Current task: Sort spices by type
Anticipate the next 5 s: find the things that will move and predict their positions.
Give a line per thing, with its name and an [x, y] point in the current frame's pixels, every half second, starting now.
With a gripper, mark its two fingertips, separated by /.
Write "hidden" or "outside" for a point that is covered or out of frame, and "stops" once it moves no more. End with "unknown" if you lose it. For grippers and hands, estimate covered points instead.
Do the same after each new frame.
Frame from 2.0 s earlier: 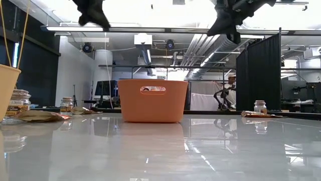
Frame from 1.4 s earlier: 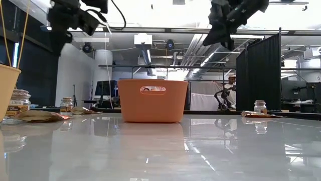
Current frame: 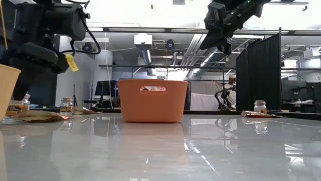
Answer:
glass spice jar with yellow label: [17, 104] [21, 95] [26, 86] [132, 54] [151, 86] hidden hidden hidden hidden hidden hidden
robot's left gripper: [8, 99]/[17, 99] [15, 104]/[24, 104] [28, 85]/[33, 82] [130, 54]/[131, 50] [148, 81]/[147, 79] [140, 96]/[138, 96] [140, 89]/[139, 89] [116, 72]/[119, 69] [72, 88]/[81, 91] [73, 90]/[83, 93] [64, 90]/[79, 94]
robot's right gripper: [200, 49]/[200, 49] [200, 49]/[200, 49] [200, 49]/[200, 49] [191, 36]/[191, 36] [196, 19]/[196, 19] [197, 20]/[197, 20] stops

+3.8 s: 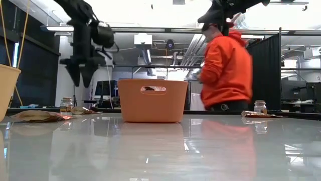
glass spice jar with yellow label: [67, 106] [67, 106] [67, 106] [67, 106] [67, 106] [67, 106] [69, 106] [73, 106] [78, 98] [103, 74] [150, 55]
robot's left gripper: [77, 86]/[86, 87] [69, 88]/[79, 92] [67, 90]/[81, 94] [64, 88]/[79, 94] [64, 89]/[79, 94] [63, 95]/[79, 100] [63, 103]/[79, 108] [67, 102]/[78, 105] [71, 101]/[78, 103] [94, 70]/[100, 68] [149, 50]/[152, 45]

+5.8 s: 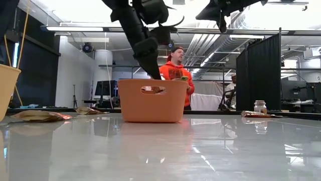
glass spice jar with yellow label: [159, 85] [154, 90] [152, 92] [152, 94] hidden hidden hidden hidden hidden [154, 43] [158, 37]
robot's left gripper: [157, 81]/[158, 81] [154, 89]/[155, 90] [151, 90]/[150, 92] [152, 91]/[151, 91] [154, 81]/[157, 78] [158, 96]/[164, 94] [159, 101]/[165, 101] [156, 113]/[162, 114] [159, 91]/[163, 90] [152, 51]/[153, 49] [157, 43]/[159, 42]
robot's right gripper: [195, 18]/[195, 18] [195, 19]/[195, 19] [195, 20]/[195, 20] [195, 20]/[195, 20] [195, 21]/[195, 21] [192, 28]/[192, 28] [190, 25]/[190, 25] [190, 25]/[190, 25] [190, 25]/[190, 25] [181, 5]/[182, 13] [166, 22]/[169, 34]

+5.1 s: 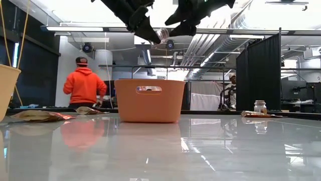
glass spice jar with yellow label: [159, 36] [161, 33] [162, 32] [164, 32] [165, 32] [165, 36] [162, 48] [157, 83] hidden hidden hidden
robot's left gripper: [156, 43]/[158, 42] [158, 39]/[160, 39] [159, 37]/[161, 37] [155, 39]/[159, 41] [126, 39]/[133, 37] [122, 37]/[131, 30] [128, 16]/[134, 2] [126, 20]/[132, 7] [119, 6]/outside outside outside
robot's right gripper: [165, 24]/[168, 35] [162, 23]/[164, 34] [159, 28]/[161, 35] [160, 28]/[162, 35] [165, 29]/[166, 36] [165, 26]/[165, 33] [167, 49]/[165, 55] [162, 83]/[159, 85] [163, 97]/[159, 97] [159, 93]/[154, 91] [155, 55]/[151, 60]

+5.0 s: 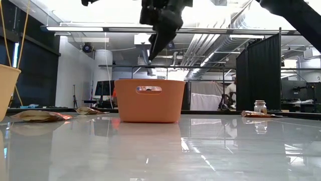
glass jar of reddish-brown spice: [260, 108] [260, 108] [260, 108] [260, 108] [260, 108] [260, 108] [261, 108] [263, 108] [256, 108] [237, 108] [221, 108]
robot's left gripper: outside [120, 13]/[127, 1] [121, 12]/outside [130, 12]/outside outside outside outside stops
robot's right gripper: [155, 55]/[151, 60] [197, 72]/[197, 73] [254, 85]/[254, 85] [254, 95]/[254, 95] [258, 97]/[258, 97] [261, 97]/[261, 97] [260, 96]/[260, 96] [262, 102]/[262, 102] [256, 102]/[256, 102] [230, 100]/[230, 100] [217, 101]/[217, 101]

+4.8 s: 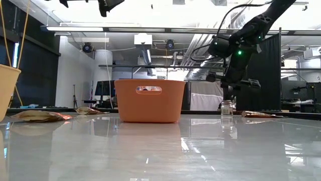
glass jar of reddish-brown spice: [227, 108] [212, 108] stops
robot's left gripper: [125, 0]/outside outside outside outside outside outside [119, 25]/[122, 10] [110, 56]/[117, 46] stops
robot's right gripper: [224, 101]/[224, 101] [209, 100]/[209, 100] [203, 75]/[203, 75] [200, 49]/[200, 50] [188, 28]/[192, 36] [195, 41]/[198, 54] [209, 85]/[202, 88] [211, 109]/[204, 109] [214, 112]/[207, 113] [214, 112]/[207, 113] [212, 113]/[207, 112]

